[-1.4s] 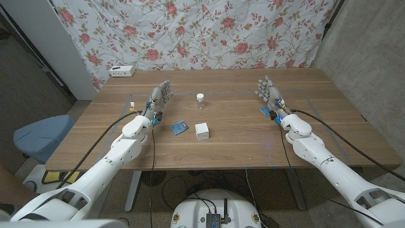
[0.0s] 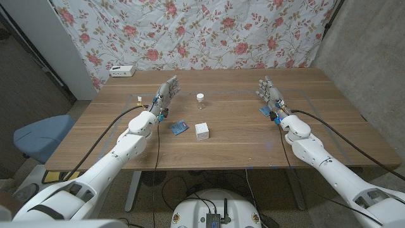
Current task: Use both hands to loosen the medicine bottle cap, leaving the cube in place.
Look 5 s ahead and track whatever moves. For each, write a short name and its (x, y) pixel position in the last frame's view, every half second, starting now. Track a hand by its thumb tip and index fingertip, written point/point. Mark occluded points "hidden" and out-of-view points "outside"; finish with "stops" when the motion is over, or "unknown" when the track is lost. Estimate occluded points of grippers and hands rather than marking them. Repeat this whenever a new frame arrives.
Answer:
left robot hand: (176, 78)/(176, 76) (182, 80)/(180, 76) (189, 83)/(184, 77) (194, 85)/(187, 77) (197, 88)/(188, 76) (199, 92)/(189, 76) (200, 95)/(189, 78) (200, 99)/(188, 80) (200, 101)/(188, 82) stops

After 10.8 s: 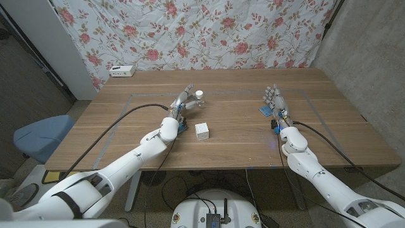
clear medicine bottle with white cap: (200, 99) (201, 97) (203, 96) (205, 94) (207, 94) (209, 95) (212, 95) (216, 95) (218, 95) (222, 95) (225, 94)
left robot hand: (204, 102)/(193, 84) (205, 100)/(194, 82) (207, 98)/(196, 81) (210, 97)/(199, 81) (212, 97)/(201, 81) (214, 98)/(204, 82) (217, 98)/(208, 81) (220, 98)/(212, 81) (223, 99)/(215, 81) (226, 98)/(219, 80) (228, 98)/(222, 79)
right robot hand: (275, 88)/(275, 84) (273, 87)/(273, 83) (271, 85)/(270, 82) (267, 84)/(267, 80) (263, 83)/(263, 78) (258, 81)/(259, 77) (253, 79)/(255, 77) (248, 78)/(251, 77) (244, 79)/(248, 76) (239, 79)/(245, 74) (237, 79)/(244, 72)

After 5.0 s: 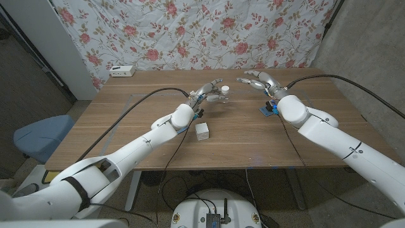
left robot hand: (228, 98)/(222, 79) (230, 98)/(224, 79) (231, 98)/(226, 79) (232, 98)/(227, 79) (233, 98)/(228, 79) (234, 98)/(229, 79) stops
right robot hand: (237, 79)/(244, 72) (234, 81)/(242, 72) (232, 83)/(239, 73) (231, 85)/(237, 75) (228, 87)/(235, 76) (226, 88)/(233, 78) (226, 89)/(232, 79) (226, 90)/(233, 80) stops

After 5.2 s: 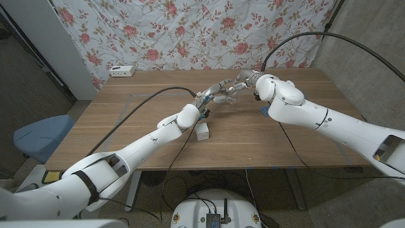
right robot hand: (229, 91)/(235, 82) (230, 92)/(235, 83) (230, 92)/(236, 83) (230, 92)/(236, 83) (231, 93)/(236, 84) (231, 93)/(237, 84) (233, 93)/(237, 84) (234, 93)/(235, 84) stops

